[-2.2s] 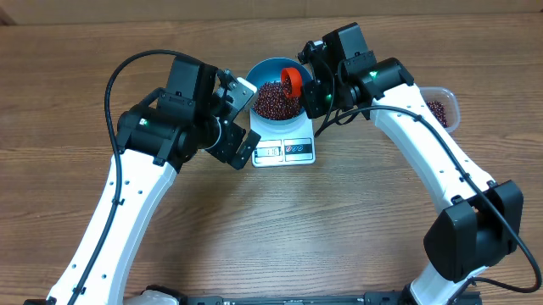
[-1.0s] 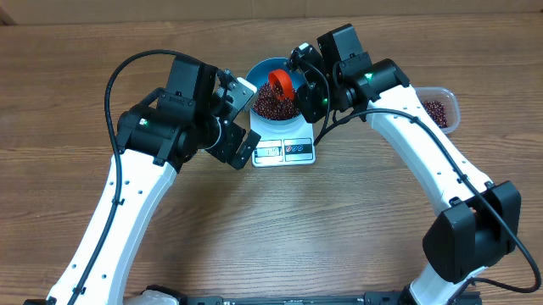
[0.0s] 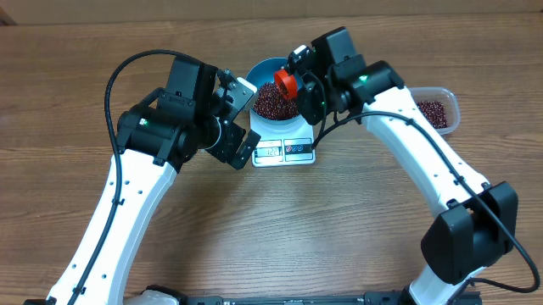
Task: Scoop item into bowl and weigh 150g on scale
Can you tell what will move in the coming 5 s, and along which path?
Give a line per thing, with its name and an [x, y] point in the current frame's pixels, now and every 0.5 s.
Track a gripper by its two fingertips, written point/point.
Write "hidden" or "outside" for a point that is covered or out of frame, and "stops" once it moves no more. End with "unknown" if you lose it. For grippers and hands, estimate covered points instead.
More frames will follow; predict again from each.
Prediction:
red measuring scoop with blue handle: [291, 87] [290, 89] [290, 88] [317, 72] [374, 79] [426, 104] [419, 109] [417, 110] [416, 111] stops
robot's right gripper: [301, 102]/[301, 102] [297, 102]/[297, 102] [298, 102]/[298, 102] [307, 94]/[307, 94] [413, 96]/[413, 96] [424, 119]/[424, 119] [419, 130]/[419, 130] [411, 126]/[411, 126] [410, 122]/[410, 122] [408, 122]/[409, 122] [413, 126]/[413, 126]

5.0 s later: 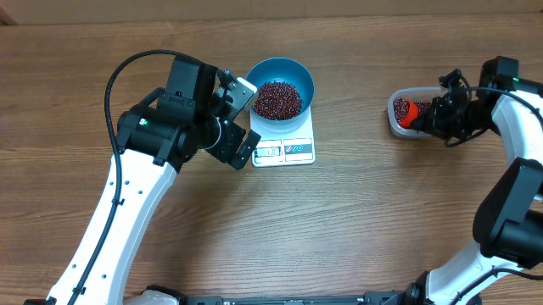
red measuring scoop with blue handle: [417, 115] [417, 115] [425, 117] [430, 114] [430, 109] [399, 97] [354, 87] [303, 83] [299, 85] [297, 87] [296, 88]
robot's right gripper: [413, 126]/[413, 126] [419, 125]/[419, 125] [431, 127]/[431, 127] [441, 128]/[441, 128] [441, 125]/[441, 125] [423, 117]/[423, 117] [360, 90]/[360, 90] [314, 96]/[314, 96] [312, 96]/[312, 96] [307, 100]/[307, 100] [304, 102]/[304, 102]

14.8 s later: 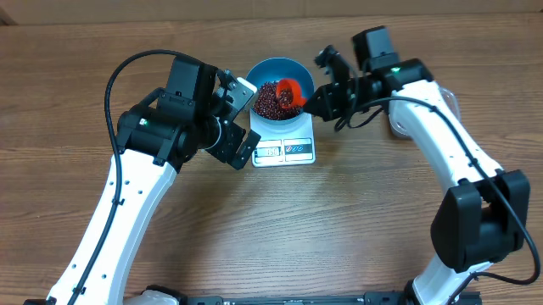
red measuring scoop with blue handle: [296, 97] [345, 77] [413, 81] [455, 107] [454, 105] [445, 102] [427, 104] [421, 118] [423, 121] hidden hidden
robot's right gripper: [309, 107]/[309, 107] [345, 88]/[345, 88] [441, 101]/[441, 101] [454, 119]/[454, 119] [454, 119]/[454, 119] [448, 118]/[448, 118] [424, 124]/[424, 124] [415, 134]/[431, 147] [424, 138]/[442, 151] [426, 136]/[442, 147] [337, 132]/[369, 120]

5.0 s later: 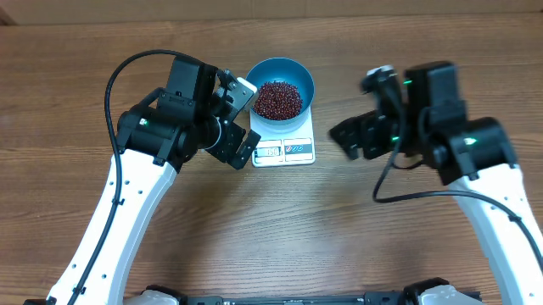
robot's left gripper: [218, 118]/[256, 144] [218, 118]/[256, 144] [218, 118]/[256, 144] [218, 118]/[256, 144] [218, 118]/[256, 144] [219, 118]/[256, 144] [219, 118]/[256, 144] [219, 118]/[256, 144] [219, 118]/[256, 144] [217, 119]/[255, 145] [167, 149]/[219, 170]
robot's right gripper: [331, 135]/[365, 121] [319, 141]/[357, 120] [319, 141]/[357, 120] [320, 141]/[358, 120] [336, 154]/[376, 130] [366, 183]/[409, 166] [368, 177]/[412, 163] [371, 177]/[414, 167] stops

